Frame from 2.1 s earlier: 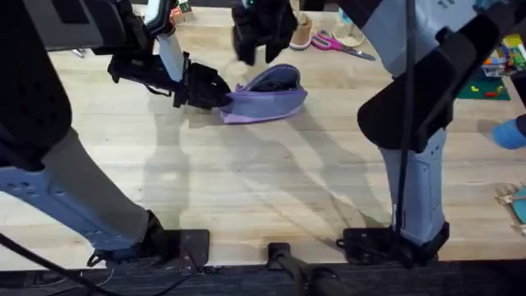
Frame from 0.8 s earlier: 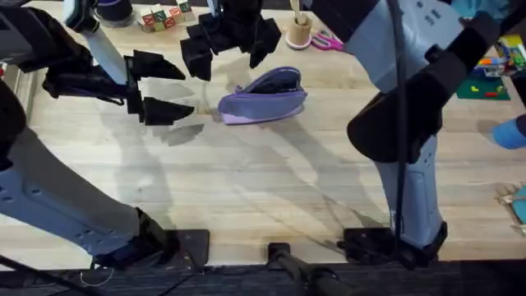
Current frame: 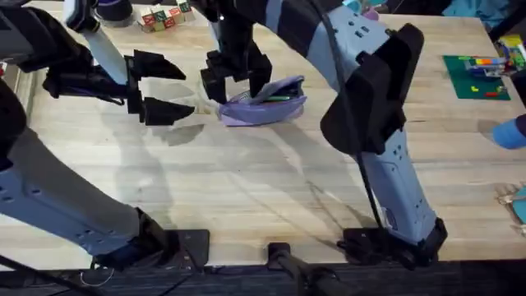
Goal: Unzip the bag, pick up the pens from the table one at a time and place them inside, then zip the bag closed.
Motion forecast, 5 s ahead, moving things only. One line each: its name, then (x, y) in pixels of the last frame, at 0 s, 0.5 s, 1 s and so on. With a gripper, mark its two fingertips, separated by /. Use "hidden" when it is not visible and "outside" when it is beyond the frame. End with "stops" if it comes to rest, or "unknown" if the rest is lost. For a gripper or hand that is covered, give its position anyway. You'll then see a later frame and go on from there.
robot's left gripper: (186, 77)/(193, 104) (186, 77)/(193, 104) (186, 77)/(193, 104) (188, 78)/(194, 105) (217, 75)/(219, 107) (235, 77)/(237, 101) (236, 88)/(236, 88) stops
robot's right gripper: (228, 100)/(251, 93) (235, 106)/(245, 103) (241, 89)/(241, 89) (239, 66)/(239, 65) (239, 65)/(239, 65) (239, 65)/(239, 65) (244, 62)/(244, 62) (277, 60)/(277, 60) (306, 48)/(307, 48) (295, 12)/(343, 8) (329, 58)/(375, 55)

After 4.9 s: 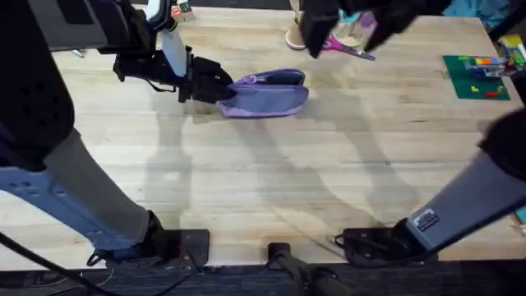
robot's left gripper: (236, 88)/(236, 88) (236, 88)/(236, 88) (236, 88)/(236, 88) (236, 88)/(236, 88) (236, 88)/(236, 88) (236, 88)/(236, 88) (236, 89)/(236, 89) (236, 89)/(236, 89) (236, 88)/(236, 89) (236, 89)/(236, 89) (235, 75)/(237, 105)
robot's right gripper: (319, 52)/(366, 46) (302, 37)/(341, 44) (247, 64)/(284, 63) (239, 73)/(276, 73) (238, 74)/(275, 77) (237, 81)/(269, 83) (250, 81)/(251, 81) (251, 81)/(251, 81) (264, 76)/(264, 76) (254, 64)/(275, 63) (230, 70)/(266, 52)

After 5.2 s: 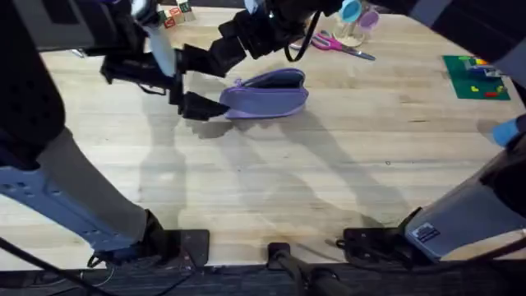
robot's left gripper: (226, 75)/(229, 104) (196, 72)/(203, 100) (196, 73)/(203, 101) (196, 73)/(203, 101) (196, 73)/(203, 101) (198, 73)/(205, 101) (207, 74)/(212, 103) (212, 77)/(216, 106) (227, 81)/(228, 108) (235, 96)/(235, 97) (235, 96)/(235, 97)
robot's right gripper: (226, 67)/(263, 50) (217, 72)/(254, 51) (219, 82)/(255, 66) (232, 89)/(258, 82) (248, 91)/(248, 91) (242, 83)/(242, 83) (241, 73)/(241, 73) (241, 73)/(241, 73) (241, 73)/(241, 73) (241, 73)/(241, 73) (295, 77)/(295, 77)

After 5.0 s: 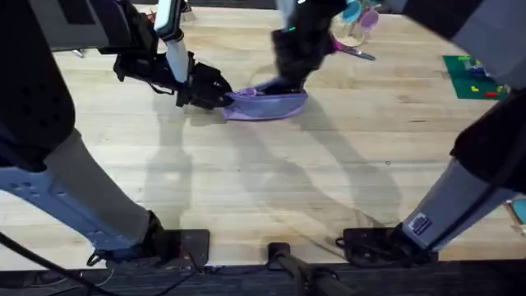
robot's right gripper: (295, 77)/(295, 77) (295, 74)/(308, 72) (244, 84)/(284, 85) (237, 76)/(276, 86) (235, 76)/(275, 82) (229, 81)/(268, 88) (231, 85)/(269, 92) (226, 91)/(262, 96) (243, 94)/(245, 94) (244, 93)/(245, 93) (260, 86)/(260, 86)

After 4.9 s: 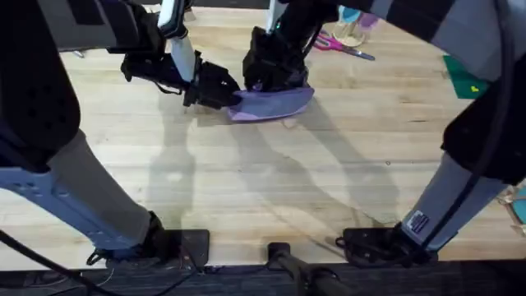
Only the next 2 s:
robot's left gripper: (241, 96)/(241, 96) (247, 92)/(247, 92) (241, 97)/(241, 97) (239, 97)/(239, 97) (237, 92)/(237, 108)
robot's right gripper: (256, 88)/(257, 88) (273, 79)/(273, 79) (336, 67)/(336, 67) (363, 62)/(363, 62) (326, 43)/(369, 38)

